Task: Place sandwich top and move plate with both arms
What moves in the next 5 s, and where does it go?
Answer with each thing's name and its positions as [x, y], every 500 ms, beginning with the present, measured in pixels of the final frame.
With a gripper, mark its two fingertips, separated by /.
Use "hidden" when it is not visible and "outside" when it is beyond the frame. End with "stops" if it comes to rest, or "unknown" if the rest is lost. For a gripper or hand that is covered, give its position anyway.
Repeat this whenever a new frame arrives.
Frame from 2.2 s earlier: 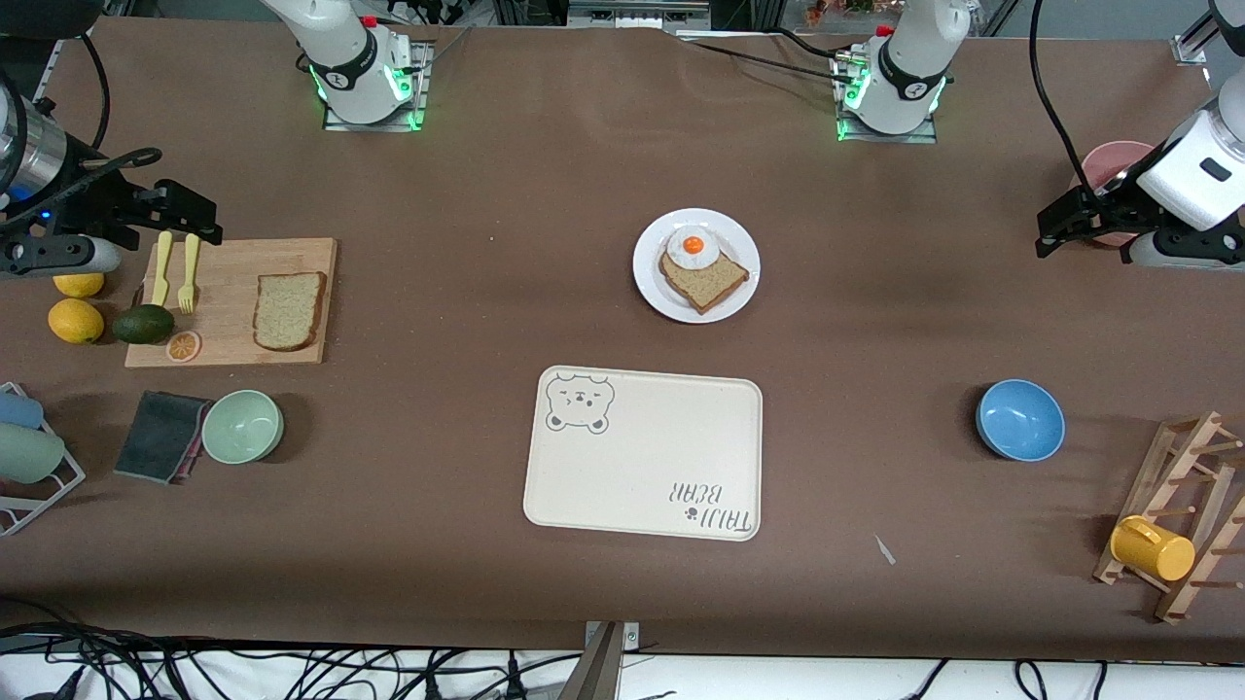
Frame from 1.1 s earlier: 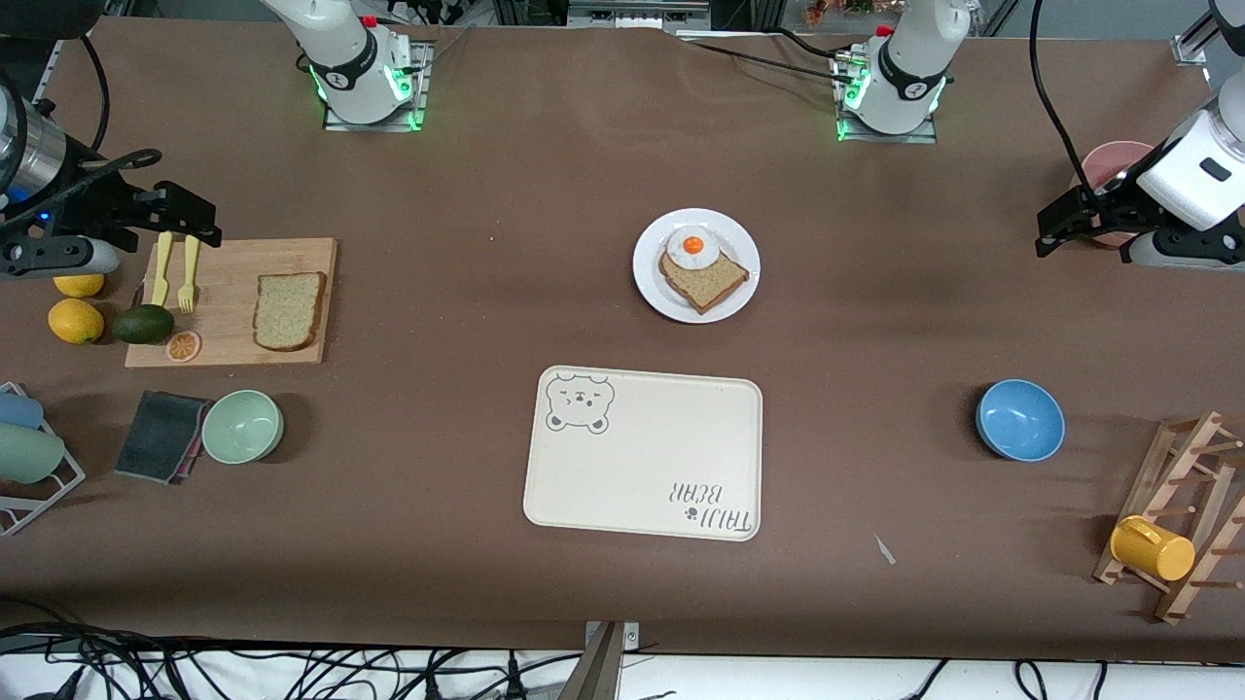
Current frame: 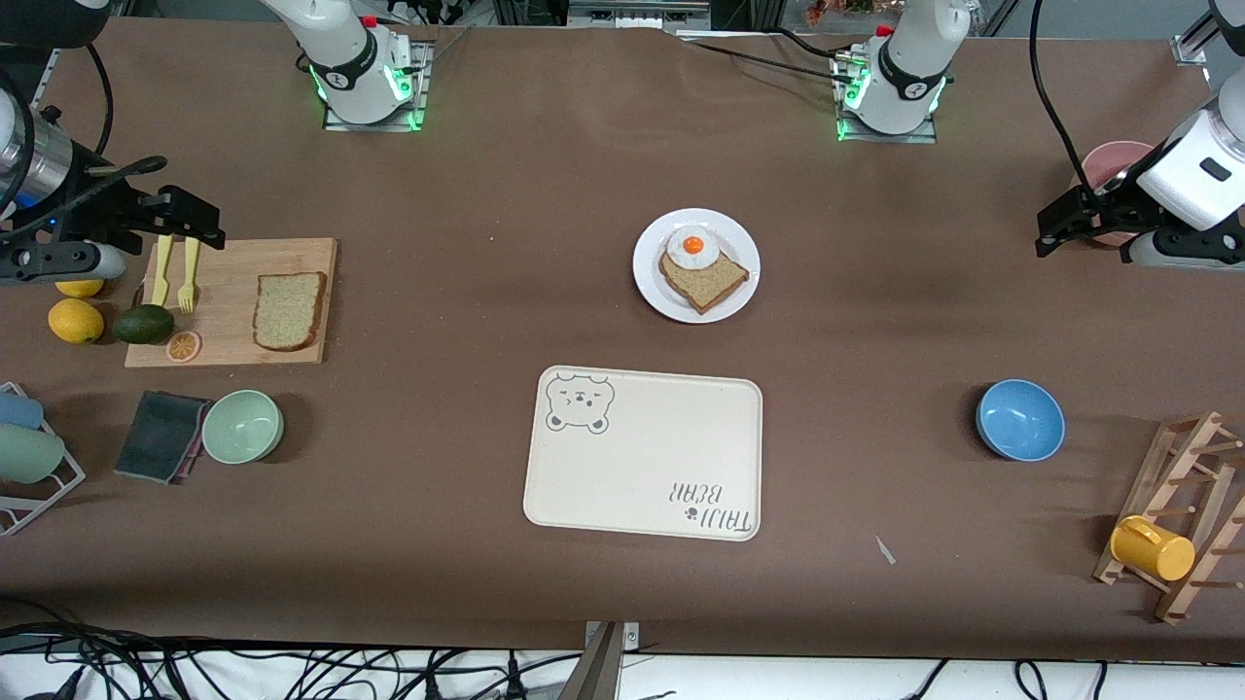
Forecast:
robot's right gripper: [144, 247]/[219, 243] [145, 250]/[220, 246] [184, 272]/[243, 268] [231, 286]/[260, 285] [267, 314]/[294, 312] [296, 321]/[321, 319] [296, 315]/[320, 313] [297, 318]/[321, 317] [300, 320]/[316, 319] [306, 320]/[310, 320] [318, 325]/[322, 325]

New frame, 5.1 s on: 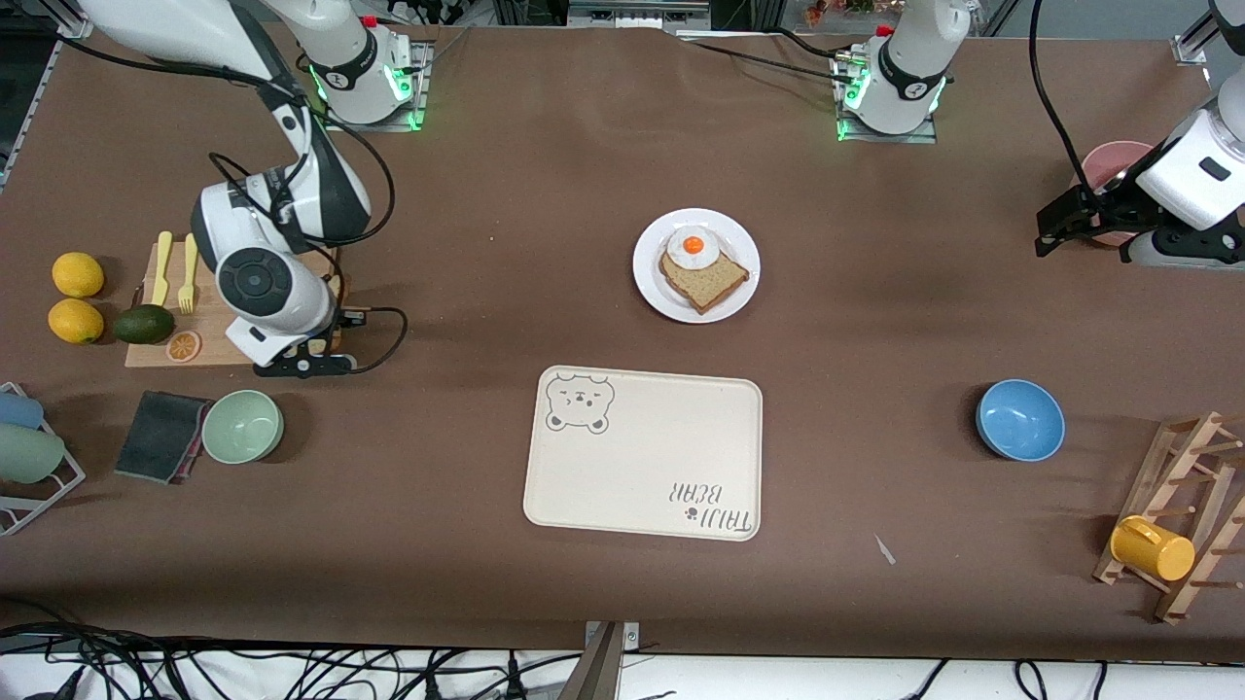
light bread slice: hidden hidden hidden hidden [666, 234] [690, 235] [694, 243] stops
robot's left gripper: [1040, 249]/[1118, 254] [1041, 249]/[1118, 254] [1039, 248]/[1116, 254] [1038, 248]/[1116, 254] [1038, 248]/[1116, 254] [1038, 248]/[1115, 254] [1038, 248]/[1115, 254] [1036, 250]/[1112, 256] [1007, 243]/[1082, 251] [932, 229]/[994, 243] [858, 246]/[904, 256]
robot's right gripper: [330, 322]/[334, 322] [403, 298]/[407, 299] [518, 264]/[521, 265] [617, 245]/[621, 247] [675, 244]/[678, 246] [686, 239]/[689, 241] [694, 251]/[697, 252] [688, 257]/[709, 268] [642, 276]/[687, 295] [536, 318]/[592, 336] [425, 340]/[488, 355]

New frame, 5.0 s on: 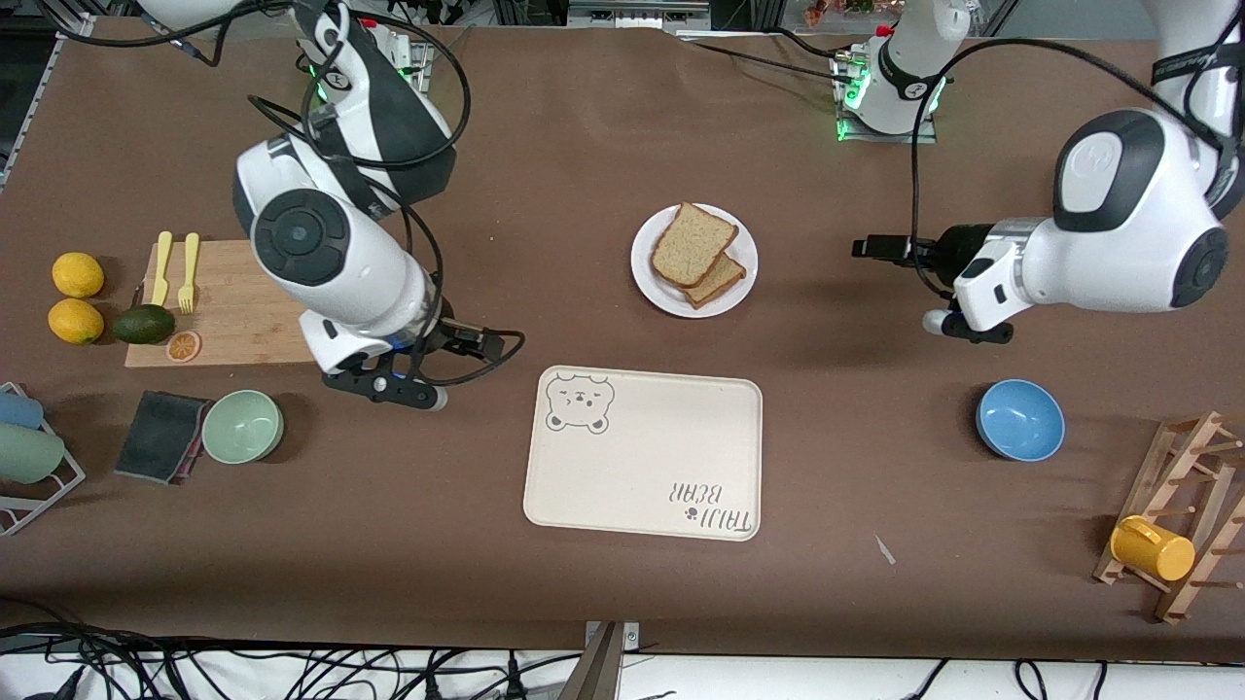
light bread slice: [693, 245] [693, 245] [693, 245] [693, 245] [693, 245] [690, 244] [689, 242] [687, 251] [678, 319] [669, 387] [647, 418]
white plate: [694, 261] [694, 261] [694, 261] [694, 261] [694, 261] [692, 259] [691, 258] [689, 269] [681, 335] [672, 401] [653, 429]
darker bread slice: [702, 272] [702, 272] [702, 272] [702, 272] [702, 272] [700, 271] [699, 270] [700, 280] [695, 347] [691, 414] [671, 442]
robot's left gripper: [853, 247]/[897, 257] [801, 256]/[839, 261] [781, 248]/[808, 258] [765, 246]/[782, 259] [744, 247]/[756, 258] [735, 247]/[740, 252] [735, 247]/[736, 248] [738, 245]/[738, 246] [734, 290]/[735, 291] [721, 369]/[722, 369] [695, 403]/[696, 403]
robot's right gripper: [420, 340]/[483, 354] [250, 321]/[323, 327] [174, 270]/[247, 278] [165, 261]/[239, 268] [174, 273]/[247, 281] [178, 276]/[251, 283] stops

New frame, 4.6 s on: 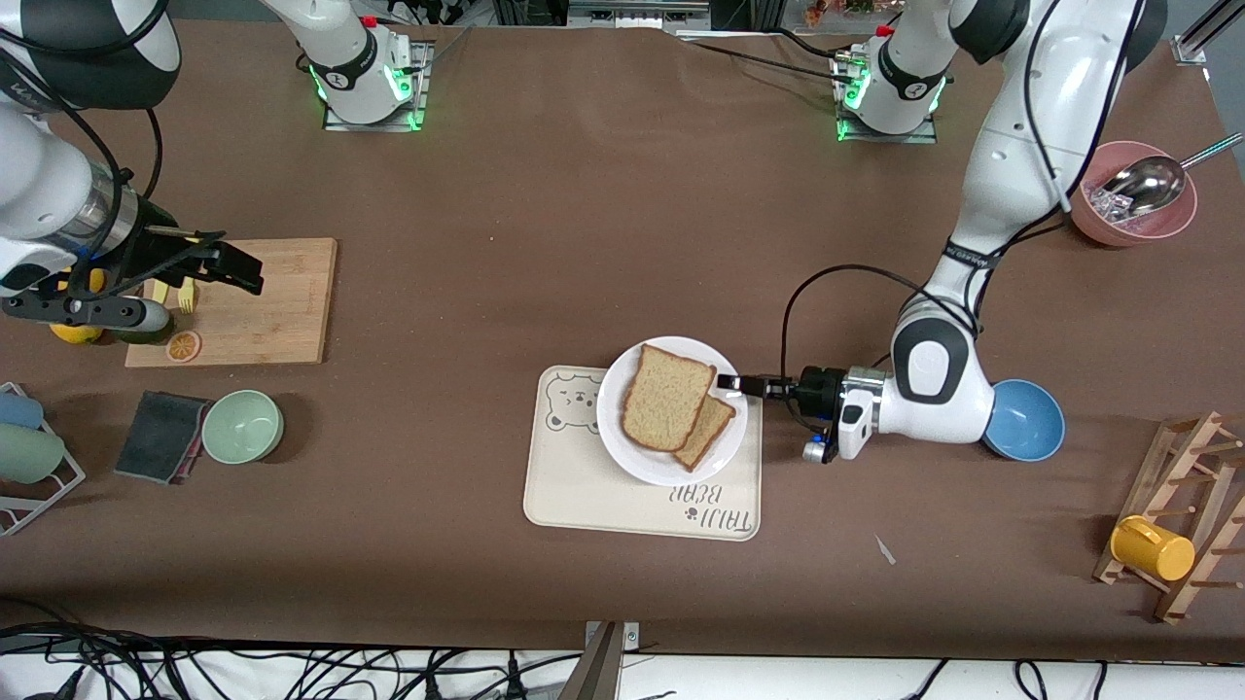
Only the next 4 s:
light bread slice: [667, 397] [644, 422] [636, 426] stops
white plate: [671, 410] [650, 432] [644, 437] stops
darker bread slice: [691, 424] [667, 445] stops
robot's left gripper: [717, 378]/[718, 378] [692, 403]/[693, 403] [685, 406]/[687, 405] [687, 412]/[702, 410] [734, 402]/[763, 411] [825, 393]/[872, 413] [901, 393]/[963, 411] [956, 310]/[1032, 329] [1017, 320]/[1101, 331]

